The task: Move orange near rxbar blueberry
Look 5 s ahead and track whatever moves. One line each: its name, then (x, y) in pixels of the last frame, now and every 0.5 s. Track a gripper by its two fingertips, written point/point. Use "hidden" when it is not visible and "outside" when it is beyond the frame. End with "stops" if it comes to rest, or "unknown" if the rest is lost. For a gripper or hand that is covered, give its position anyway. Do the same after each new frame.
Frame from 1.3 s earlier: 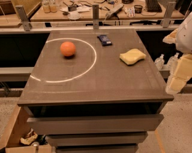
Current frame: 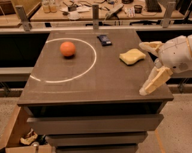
orange: (68, 49) (68, 49) (68, 49) (68, 49) (68, 49) (68, 49) (68, 49) (68, 49) (66, 49) (65, 50) (72, 49)
robot gripper: (142, 92)/(140, 45) (139, 92)/(139, 45) (126, 88)/(132, 45) (108, 82)/(121, 45) (90, 76)/(108, 44) (77, 71)/(97, 43) (65, 66)/(87, 42) (58, 62)/(79, 40) (54, 56)/(70, 40) (58, 51)/(67, 41) (65, 49)/(73, 39)

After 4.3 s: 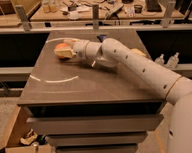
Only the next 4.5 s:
orange: (62, 51) (70, 49) (87, 46) (104, 43) (112, 41) stops
robot gripper: (56, 51)/(64, 41) (62, 50)/(71, 40) (79, 46)/(89, 37) (96, 43)/(108, 34) (104, 40)/(116, 32) (103, 40)/(114, 33) (103, 41)/(113, 33) (101, 47)/(120, 32) (102, 50)/(126, 31) (105, 51)/(129, 30)

